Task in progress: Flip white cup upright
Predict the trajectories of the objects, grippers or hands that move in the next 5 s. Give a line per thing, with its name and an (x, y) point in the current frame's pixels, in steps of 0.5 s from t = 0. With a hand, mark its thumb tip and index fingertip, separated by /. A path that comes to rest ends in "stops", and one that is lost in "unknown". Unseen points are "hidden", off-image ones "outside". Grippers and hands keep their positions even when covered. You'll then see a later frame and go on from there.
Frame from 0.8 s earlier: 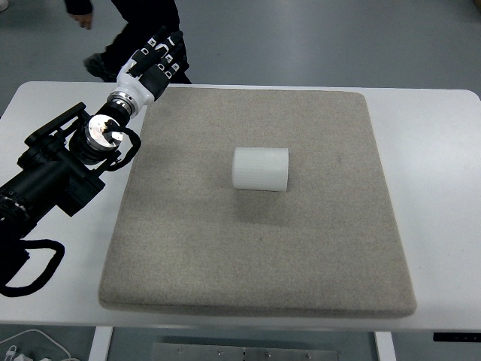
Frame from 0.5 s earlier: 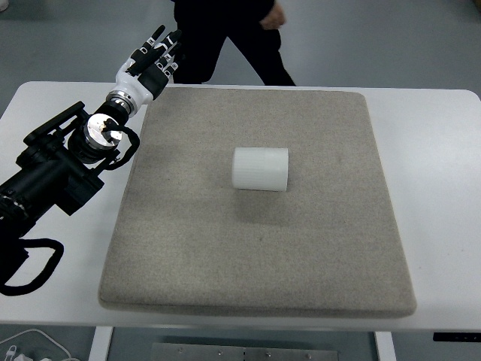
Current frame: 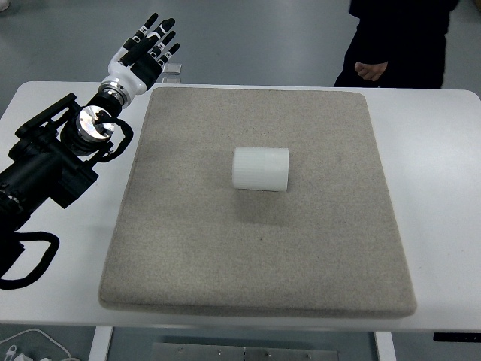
white cup: (260, 169) (260, 169) (260, 169) (260, 169) (260, 169) (260, 169) (260, 170) (259, 171) (258, 169) (261, 151) (270, 109)
black and white robot hand: (173, 20)/(156, 14) (220, 47)/(216, 13) (267, 73)/(276, 12) (255, 134)/(286, 79) (242, 168)/(282, 123) (245, 180)/(285, 138) (252, 188)/(290, 149) (259, 194)/(296, 157) (260, 191)/(294, 156) (265, 171)/(295, 135) (277, 123)/(297, 81)

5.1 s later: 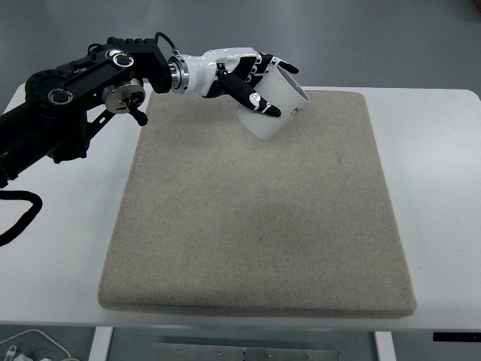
white cup: (272, 102) (257, 82) (244, 71) (246, 93) (254, 121) (244, 129) (239, 132) (234, 135) (232, 138) stops
black and white robot hand: (280, 114)/(298, 71) (260, 94)/(273, 43) (246, 83)/(253, 26) (249, 106)/(253, 53) (259, 133)/(260, 84) (251, 140)/(250, 93) (250, 140)/(247, 90) (248, 141)/(243, 87) (251, 133)/(244, 77) (237, 93)/(220, 41) (217, 66)/(196, 29)

